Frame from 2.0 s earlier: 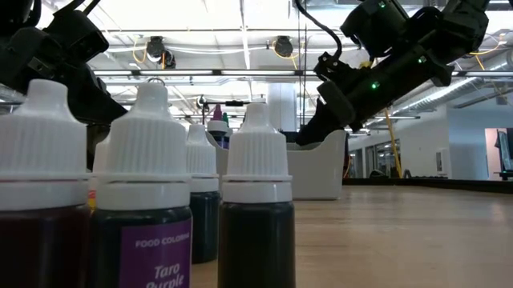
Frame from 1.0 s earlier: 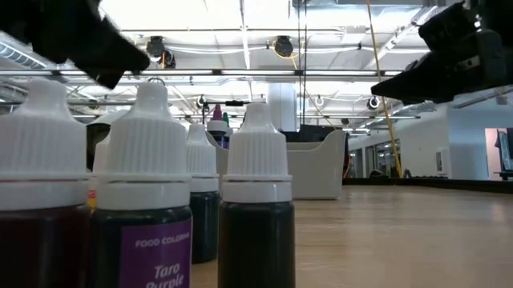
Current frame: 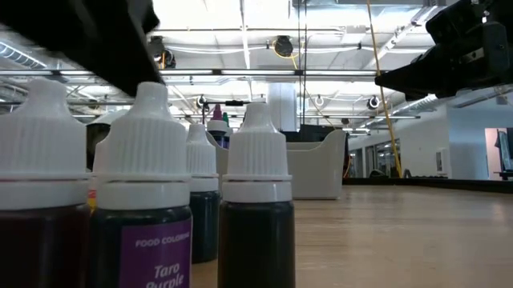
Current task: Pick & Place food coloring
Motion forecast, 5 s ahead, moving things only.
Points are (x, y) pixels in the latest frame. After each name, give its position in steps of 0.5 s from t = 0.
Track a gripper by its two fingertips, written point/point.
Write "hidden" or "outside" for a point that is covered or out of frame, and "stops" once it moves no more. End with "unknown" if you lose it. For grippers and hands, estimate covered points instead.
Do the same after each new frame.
yellow food coloring bottle: (113, 194) (113, 194) (113, 194) (113, 194) (113, 194) hidden (108, 168) (149, 110) (275, 48) (306, 110) (303, 135)
robot's left gripper: (163, 98)/(81, 45) (148, 153)/(88, 144) (153, 152)/(90, 136) (134, 210)/(49, 231) (165, 194)/(104, 199) (158, 202)/(94, 207) (123, 211)/(98, 210) (144, 27)/(126, 7) (292, 7)/outside (312, 118)/(316, 117) (307, 137)/(311, 138)

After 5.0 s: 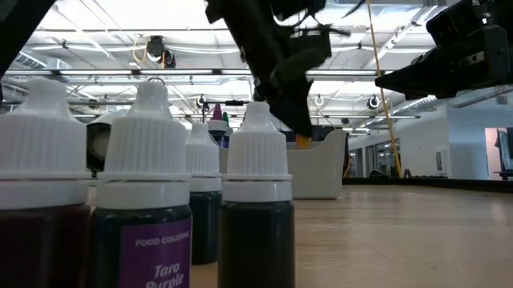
robot's left gripper: (307, 137)/(311, 138) (299, 158)/(303, 159) (303, 169)/(306, 171) (305, 166)/(309, 168) (301, 48)/(303, 35) outside (149, 45)/(149, 45) (142, 86)/(142, 86) (133, 116)/(132, 116) (105, 45)/(105, 45) (93, 19)/(93, 19)
robot's right gripper: (378, 86)/(378, 86) (378, 86)/(378, 86) (378, 85)/(378, 85) (378, 84)/(378, 84) (378, 85)/(378, 85) (378, 84)/(378, 84) (379, 83)/(379, 83) (378, 95)/(378, 95) (378, 107)/(378, 107) (377, 103)/(377, 103) (375, 92)/(375, 92)

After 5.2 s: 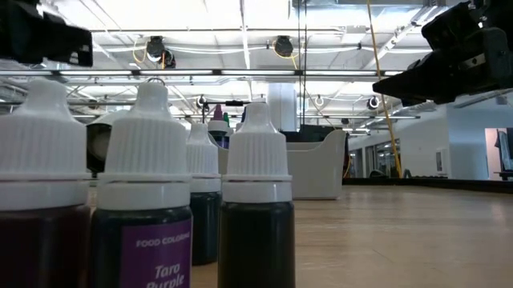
black food coloring bottle: (256, 206) (256, 206) (256, 206) (256, 206) (256, 206) (256, 206) (256, 206) (256, 206) (258, 189) (271, 82) hidden
robot's left gripper: (88, 34)/(87, 34) (111, 67)/(109, 65) (114, 72)/(112, 70) (114, 64)/(114, 63) (116, 59)/(113, 58) stops
robot's right gripper: (375, 92)/(375, 92) (358, 57)/(358, 57) outside outside outside/(238, 37) (247, 129)/(243, 135) (232, 201)/(233, 186) (226, 267)/(229, 229) (218, 246)/(221, 230) (255, 73)/(251, 83) outside

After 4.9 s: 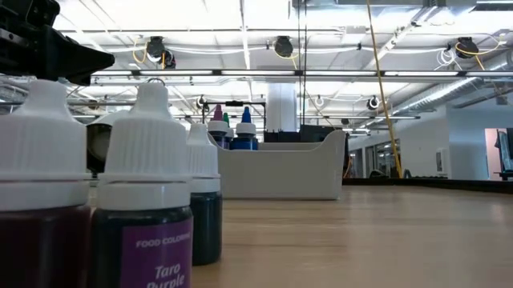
black food coloring bottle: hidden (306, 74) (293, 93) (286, 127) (265, 145) hidden hidden hidden hidden hidden hidden
robot's right gripper: outside (303, 75)/(303, 77) (288, 95)/(288, 96) (282, 128)/(282, 128) (261, 147)/(262, 147) (264, 157)/(266, 156) (266, 162)/(268, 162) (266, 172)/(268, 171) (265, 170)/(268, 169) (264, 143)/(267, 143) (325, 62)/(325, 62)

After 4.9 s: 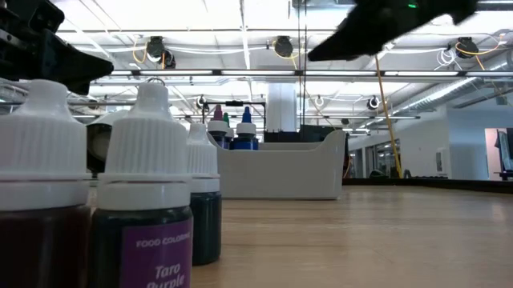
robot's left gripper: (115, 67)/(112, 66) (119, 62)/(117, 61) (118, 68)/(117, 66) (132, 8)/(129, 4) outside outside (152, 42)/outside (132, 139)/outside (101, 165)/outside (110, 168)/outside (124, 166)/outside
robot's right gripper: (308, 63)/(308, 64) (357, 89)/(357, 89) (381, 79)/(381, 79) (390, 69)/(390, 69) stops

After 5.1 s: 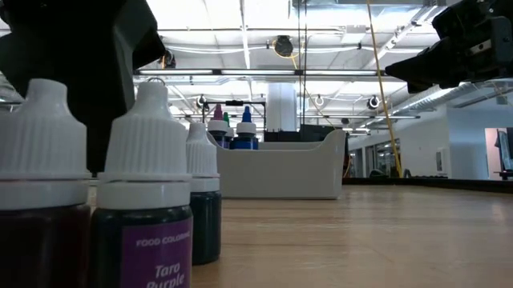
dark red food coloring bottle: (40, 205) (40, 205) (40, 205) (40, 205) (40, 205) (38, 200) hidden (309, 30) (305, 62) (299, 102) (293, 142)
robot's left gripper: (123, 166)/outside (102, 162)/outside (119, 167)/outside (116, 197)/outside (77, 257)/outside (36, 277)/outside outside (306, 9)/outside (316, 119)/(322, 119) (297, 135)/(305, 136) (293, 145)/(299, 147)

